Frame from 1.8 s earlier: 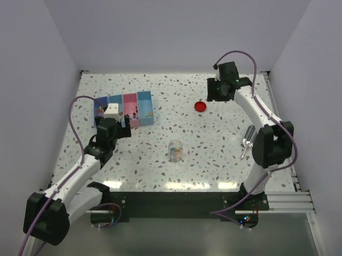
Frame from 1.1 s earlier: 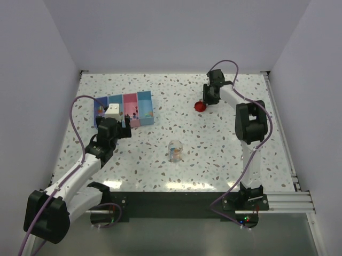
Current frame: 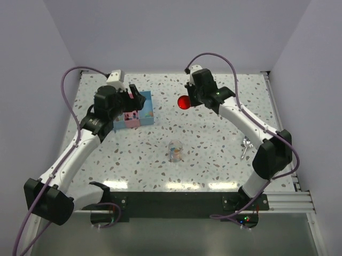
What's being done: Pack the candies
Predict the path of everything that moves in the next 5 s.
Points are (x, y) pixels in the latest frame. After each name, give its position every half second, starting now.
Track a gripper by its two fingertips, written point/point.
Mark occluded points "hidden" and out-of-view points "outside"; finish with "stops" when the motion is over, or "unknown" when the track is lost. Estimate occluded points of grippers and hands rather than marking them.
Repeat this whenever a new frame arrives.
red jar lid: (184, 102) (177, 115) (178, 116) (178, 118) (178, 120) (178, 120) (175, 121) (163, 118) (158, 106) (160, 99) (158, 97)
robot's left gripper: (132, 99)/(145, 98) (162, 105)/(169, 106) (170, 110)/(174, 110) (171, 112)/(173, 113) (170, 114)/(172, 114) (169, 116)/(171, 117) (170, 117)/(170, 117) (154, 117)/(154, 117) (155, 106)/(155, 106) (158, 101)/(158, 101) (157, 99)/(157, 99)
robot's right gripper: (191, 100)/(191, 100) (183, 112)/(183, 112) (183, 113)/(183, 113) (184, 115)/(184, 115) (184, 116)/(184, 116) (183, 117)/(184, 117) (183, 117)/(183, 116) (175, 112)/(187, 109) (178, 98)/(186, 99) (171, 93)/(173, 92) (164, 97)/(162, 93)

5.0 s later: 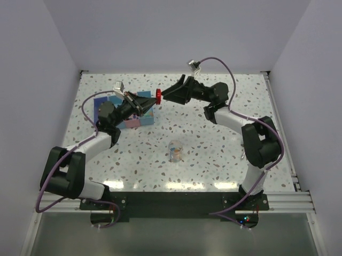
red jar lid: (158, 97) (158, 96) (159, 97) (160, 97) (162, 99) (173, 120) (183, 144) (179, 146) stops
robot's left gripper: (157, 99)/(157, 99) (158, 99)/(158, 99) (159, 100)/(159, 100) (159, 100)/(159, 100) (159, 104)/(158, 101) (137, 111)/(148, 108) (107, 121)/(126, 120) (102, 121)/(121, 120) stops
robot's right gripper: (164, 97)/(161, 94) (160, 99)/(158, 95) (159, 101)/(157, 97) (159, 100)/(157, 97) (159, 103)/(159, 99) (168, 121)/(175, 115) (178, 147)/(188, 140) (173, 150)/(183, 141) stops

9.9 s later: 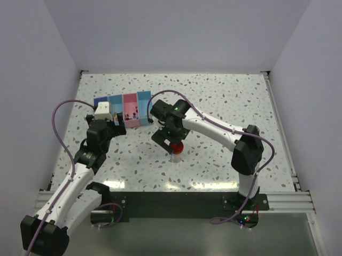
robot's left gripper: (103, 121)/(122, 120) (126, 125)/(144, 130) (136, 137)/(153, 144) (145, 141)/(160, 150) (147, 141)/(161, 151) (147, 141)/(161, 151) (147, 142)/(161, 151) (148, 143)/(162, 153) (150, 145)/(164, 156) (156, 147)/(169, 160) (164, 145)/(175, 159)
robot's right gripper: (171, 153)/(182, 139) (181, 139)/(193, 129) (181, 144)/(186, 141) (183, 146)/(187, 144) (177, 137)/(180, 135) (173, 150)/(175, 149) (172, 143)/(174, 142) (171, 145)/(173, 144) (172, 145)/(176, 142) (178, 138)/(185, 133) (180, 139)/(189, 133)

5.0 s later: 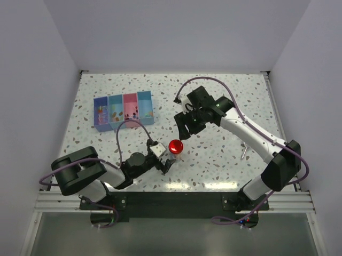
robot's left gripper: (164, 145)/(176, 159) (173, 145)/(183, 159) (175, 148)/(182, 159) (175, 148)/(182, 159) (175, 147)/(182, 157) (175, 147)/(182, 157) (175, 147)/(182, 157) (175, 147)/(182, 157) (174, 148)/(181, 158) (176, 150)/(181, 161) (177, 151)/(181, 162)
robot's right gripper: (180, 139)/(189, 133) (180, 140)/(188, 135) (177, 142)/(182, 139) (181, 144)/(183, 143) (182, 146)/(187, 143) (174, 142)/(174, 141) (175, 150)/(175, 150) (176, 146)/(178, 145) (184, 151)/(191, 140) (181, 151)/(184, 135) (179, 156)/(178, 139)

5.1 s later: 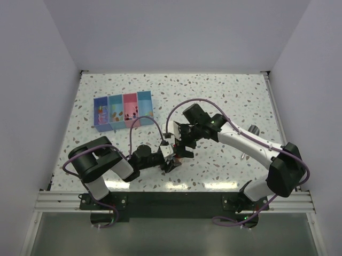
robot's right gripper: (179, 157)/(178, 140) (179, 159)/(177, 143) (179, 158)/(177, 145) (176, 156)/(179, 143) (174, 157)/(182, 144) (185, 156)/(187, 138) (184, 158)/(183, 140) (181, 163)/(177, 147) (181, 160)/(178, 148) (177, 156)/(180, 144) (175, 151)/(184, 143)

